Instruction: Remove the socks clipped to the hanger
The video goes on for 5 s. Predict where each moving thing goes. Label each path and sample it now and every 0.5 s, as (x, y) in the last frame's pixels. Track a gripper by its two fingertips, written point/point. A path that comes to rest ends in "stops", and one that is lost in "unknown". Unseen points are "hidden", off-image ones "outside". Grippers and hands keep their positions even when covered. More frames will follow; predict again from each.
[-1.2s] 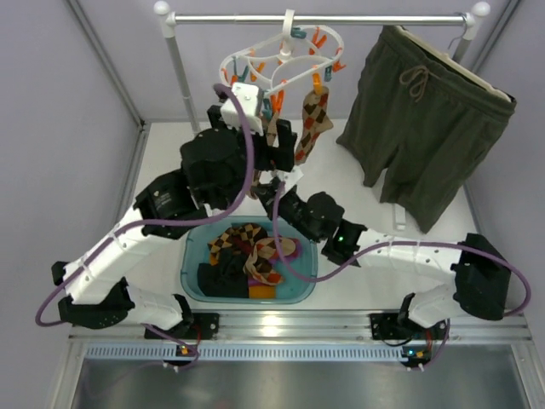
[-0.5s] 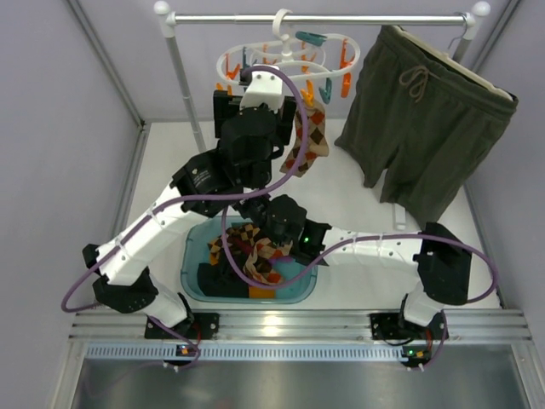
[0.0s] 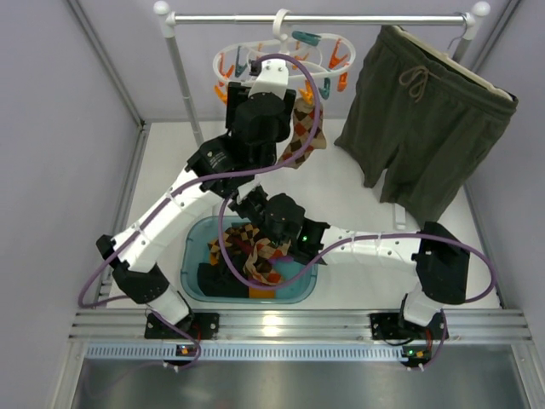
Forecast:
brown argyle sock: hidden hidden (232, 224) (245, 261) (249, 277) (254, 276) stops
tan and orange argyle sock: (305, 134) (305, 140) (304, 131) (308, 126) (305, 130) (310, 128) (302, 133) (293, 132) (255, 172) (260, 164) (257, 153)
white round clip hanger: (284, 60) (287, 60) (285, 58) (279, 58) (276, 60) (282, 60) (279, 60) (274, 60) (275, 64) (294, 66) (281, 66)
robot's left gripper: (240, 104)/(273, 108) (252, 95)/(264, 96) (247, 95)/(277, 98) (228, 111)/(267, 114) (211, 145)/(247, 150) (203, 164)/(236, 171) (230, 175)/(257, 190) (235, 143)/(264, 157) (258, 111)/(301, 117) (248, 102)/(285, 104) (251, 97)/(282, 100)
robot's right gripper: (225, 182)/(226, 181) (223, 184)/(224, 183) (242, 215)/(243, 214) (243, 253)/(243, 252) (246, 262)/(257, 246) (309, 181)/(336, 164) (303, 149)/(322, 131) (297, 147)/(298, 147) (261, 177)/(262, 176) (257, 177)/(258, 177) (253, 178)/(253, 177)

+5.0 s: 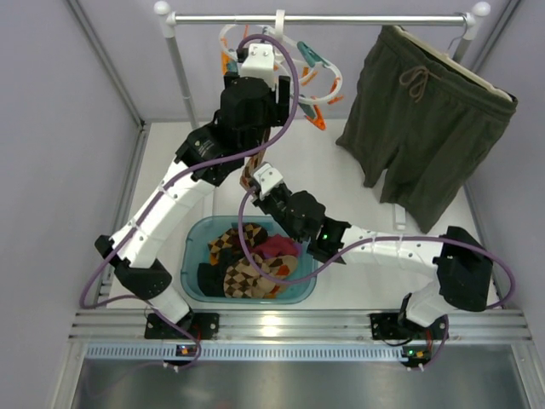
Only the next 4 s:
tan and orange argyle sock: (257, 153) (255, 153) (255, 159) (264, 211) (276, 255) (274, 262) stops
white round clip hanger: (281, 66) (285, 65) (272, 56) (272, 61) stops
robot's left gripper: (251, 97)/(282, 100) (252, 96)/(279, 99) (266, 93)/(272, 94) (259, 94)/(284, 96) (242, 114)/(279, 118) (195, 172)/(230, 173) (173, 204)/(209, 204) (145, 216)/(178, 206) (147, 214)/(180, 207)
robot's right gripper: (252, 178)/(253, 177) (250, 178)/(251, 177) (248, 179)/(249, 178) (266, 205)/(267, 204) (273, 240)/(273, 239) (266, 271)/(267, 267) (277, 248)/(297, 219) (375, 189)/(412, 191) (403, 195)/(443, 198)

